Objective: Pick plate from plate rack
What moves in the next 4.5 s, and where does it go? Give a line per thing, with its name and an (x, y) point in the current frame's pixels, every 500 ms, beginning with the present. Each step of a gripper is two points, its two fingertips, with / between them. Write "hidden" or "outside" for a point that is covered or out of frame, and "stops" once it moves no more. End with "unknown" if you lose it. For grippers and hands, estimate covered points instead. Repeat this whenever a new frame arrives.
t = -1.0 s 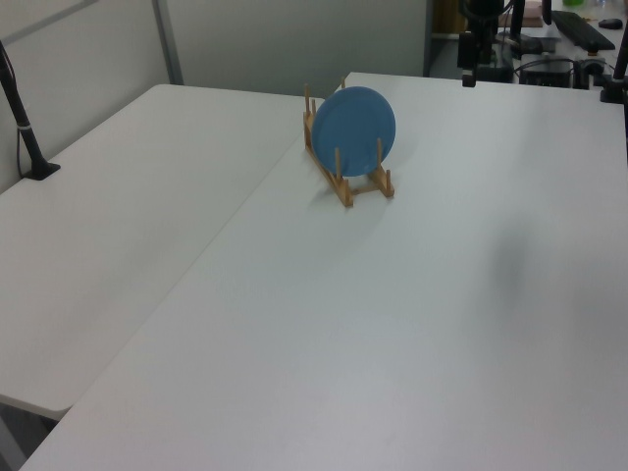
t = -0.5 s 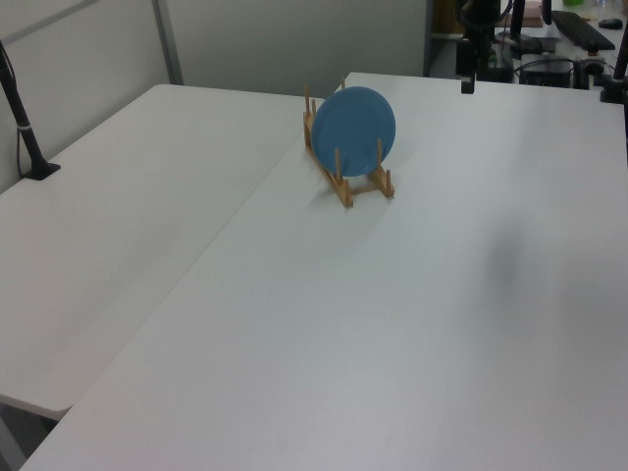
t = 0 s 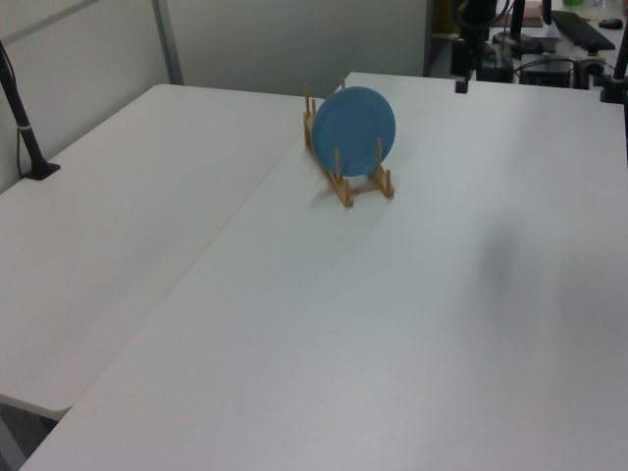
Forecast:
blue plate: (353, 132) (353, 132) (353, 132) (353, 132) (349, 125) (349, 101) (349, 93) (376, 140) (420, 204) (442, 240)
gripper: (475, 69)/(461, 91) (427, 69)/(413, 92) (388, 75)/(374, 95) (377, 91)/(371, 99) (375, 92)/(374, 94) (381, 72)/(380, 73) (377, 62)/(376, 63) (402, 108)/(401, 109) (432, 165)/(432, 167) (446, 209)/(447, 211)

